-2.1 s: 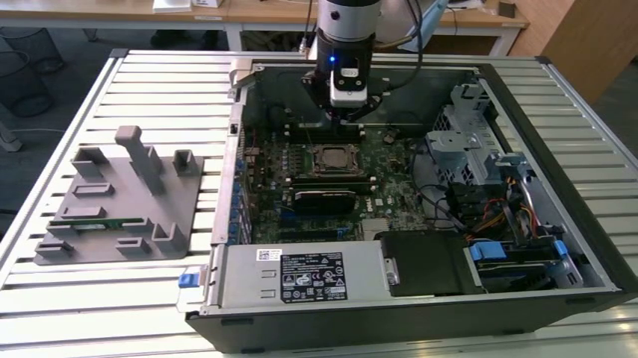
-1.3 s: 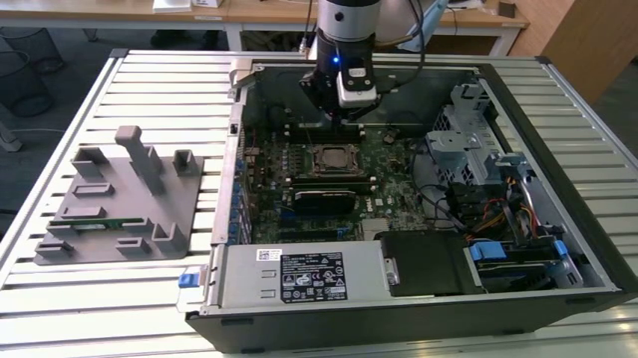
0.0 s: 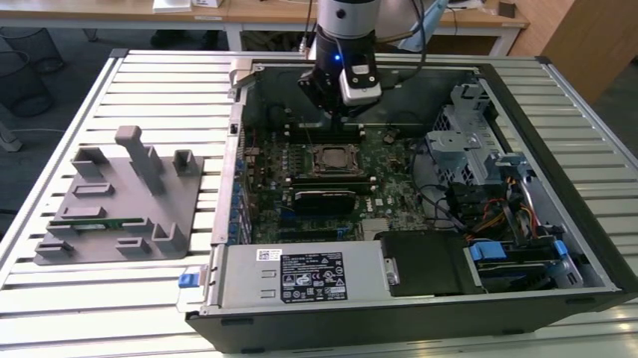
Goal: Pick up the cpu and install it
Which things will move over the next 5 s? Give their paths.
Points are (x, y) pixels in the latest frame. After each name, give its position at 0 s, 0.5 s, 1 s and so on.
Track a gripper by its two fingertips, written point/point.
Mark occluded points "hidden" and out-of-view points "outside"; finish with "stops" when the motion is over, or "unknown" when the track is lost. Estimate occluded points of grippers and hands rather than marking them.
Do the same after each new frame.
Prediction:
gripper: (336, 135)/(335, 135) (335, 135)/(335, 135) (335, 135)/(335, 135) (335, 136)/(334, 136) (334, 136)/(333, 136) (333, 136)/(333, 136) (331, 137)/(330, 137) (320, 137)/(319, 137) (308, 137)/(308, 137) (300, 138)/(300, 138) (298, 136)/(297, 136)

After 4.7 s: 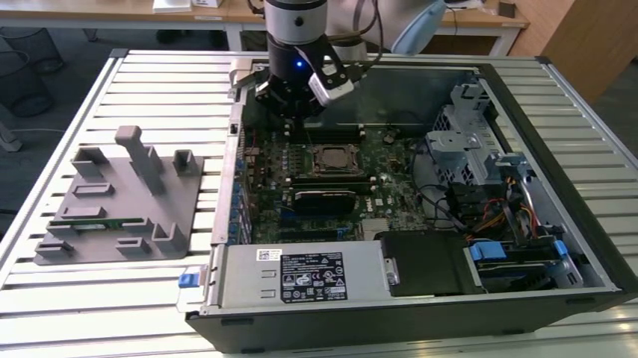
metal CPU socket lever: (309, 137) (309, 137) (309, 137) (309, 137) (310, 136) (311, 136) (313, 135) (322, 137) (330, 138) stops
gripper: (299, 138)/(298, 138) (297, 135)/(297, 135) (297, 131)/(296, 131) (299, 130)/(299, 130) (303, 130)/(302, 130) (304, 130)/(303, 130) (308, 130)/(308, 130) (314, 130)/(314, 130) (320, 131)/(320, 131) stops

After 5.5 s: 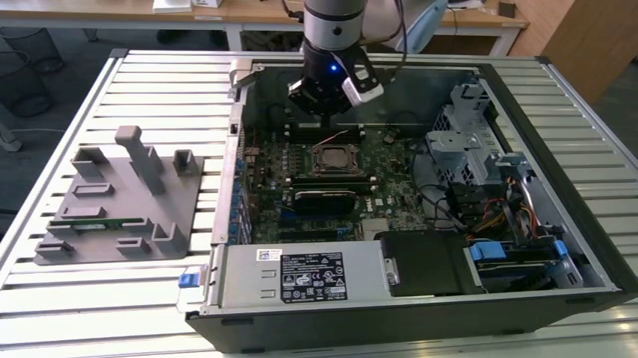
gripper: (324, 132)/(324, 132) (326, 135)/(325, 135) (327, 138)/(326, 138) (328, 139)/(327, 139) (329, 140)/(329, 140) (331, 140)/(330, 140) (331, 140)/(330, 140) (333, 141)/(332, 141) stops

